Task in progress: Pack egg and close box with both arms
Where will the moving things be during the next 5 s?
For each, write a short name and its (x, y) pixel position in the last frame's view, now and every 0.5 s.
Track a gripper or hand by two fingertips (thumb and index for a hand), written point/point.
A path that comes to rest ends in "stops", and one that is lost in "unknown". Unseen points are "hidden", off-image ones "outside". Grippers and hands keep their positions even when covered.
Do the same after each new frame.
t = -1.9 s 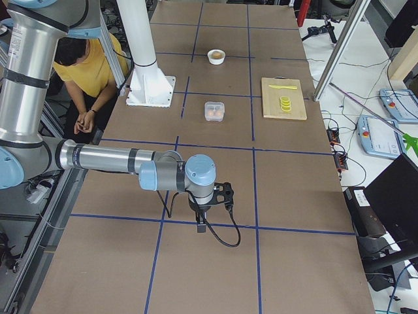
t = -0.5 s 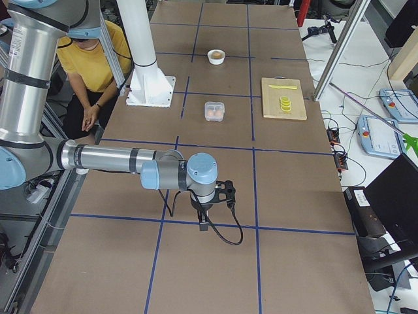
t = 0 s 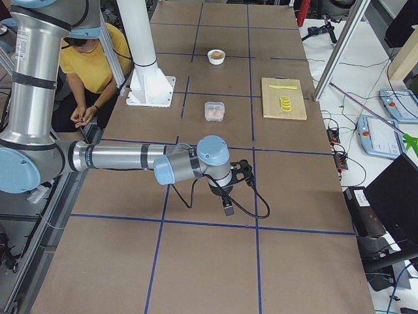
human hand on the left: (78, 118)/(74, 122) (73, 123)/(69, 128) (69, 127)/(65, 133) (70, 127)/(67, 133) (71, 127)/(68, 134) (72, 128)/(70, 134) (73, 129)/(71, 135) stops
human hand on the right: (83, 119)/(76, 126) (78, 122)/(72, 129) (74, 125)/(69, 132) (74, 125)/(70, 132) (74, 124)/(70, 132) (75, 125)/(73, 133) stops
robot's left gripper: outside outside (246, 8)/(238, 12) (236, 27)/(231, 30) (223, 42)/(221, 45) (219, 50)/(218, 54) (218, 53)/(216, 57) (217, 52)/(216, 57) (217, 52)/(215, 56) stops
robot's right gripper: (222, 191)/(229, 212) (231, 183)/(236, 205) (233, 181)/(237, 203) (232, 182)/(236, 204) stops

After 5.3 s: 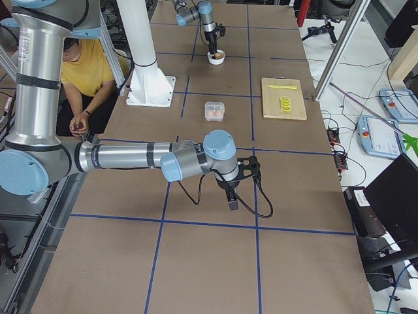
brown egg: (217, 56) (217, 56) (217, 56) (218, 55) (221, 52) (224, 49) (228, 49) (231, 56) (232, 66) (227, 81) (219, 94)
robot's left gripper: (215, 56)/(213, 61) (215, 57)/(214, 61) (216, 57)/(214, 61) (216, 59)/(215, 63) (216, 59)/(215, 63) (222, 53)/(220, 56) (228, 48)/(225, 50) (235, 54)/(230, 56) (236, 65)/(230, 67) (231, 82)/(224, 84) (220, 97)/(213, 99)

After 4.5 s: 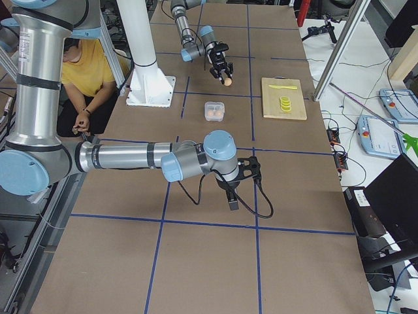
brown egg: (227, 82) (219, 94) (214, 100) (212, 104) (211, 107) stops
human hand on the left: (80, 125)/(76, 132) (81, 126)/(77, 133) (80, 126)/(77, 133) (78, 126)/(77, 133) (76, 125)/(76, 133) (73, 124)/(71, 131) (70, 124)/(67, 129) (71, 124)/(68, 130) (72, 124)/(70, 130) (72, 120)/(71, 125) (70, 112)/(71, 118)
human hand on the right: (77, 124)/(73, 129) (78, 125)/(74, 131) (78, 125)/(75, 132) (79, 125)/(77, 132) (79, 125)/(79, 133) (77, 126)/(77, 133) (75, 126)/(74, 133) (77, 127)/(75, 134) (78, 127)/(75, 133) (77, 121)/(74, 127) (74, 111)/(71, 117)
robot's left gripper: (230, 82)/(224, 85) (220, 97)/(213, 99) (218, 101)/(211, 103) (216, 102)/(209, 104) (216, 102)/(207, 104) (219, 98)/(208, 101) (225, 85)/(211, 88) (241, 57)/(231, 61) (255, 22)/(248, 30) outside/(250, 7) outside

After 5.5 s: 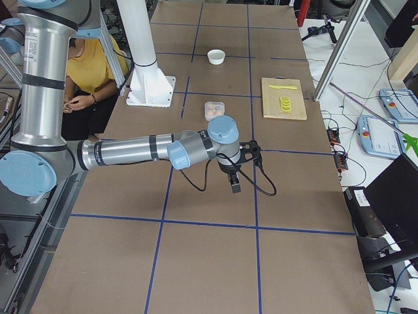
human hand on the left: (69, 105)/(71, 111) outside outside outside outside (69, 81)/(71, 88) outside outside outside outside (72, 84)/(74, 90)
human hand on the right: (71, 101)/(68, 107) outside outside outside outside (76, 83)/(72, 90) outside outside outside outside (77, 85)/(74, 90)
robot's right gripper: (231, 169)/(236, 189) (224, 148)/(224, 160) (214, 132)/(214, 133) (216, 112)/(216, 112) (217, 102)/(217, 102) (224, 113)/(224, 113) (233, 132)/(234, 137) (232, 158)/(236, 174) (216, 186)/(217, 207) (207, 196)/(206, 218) (208, 197)/(208, 219)

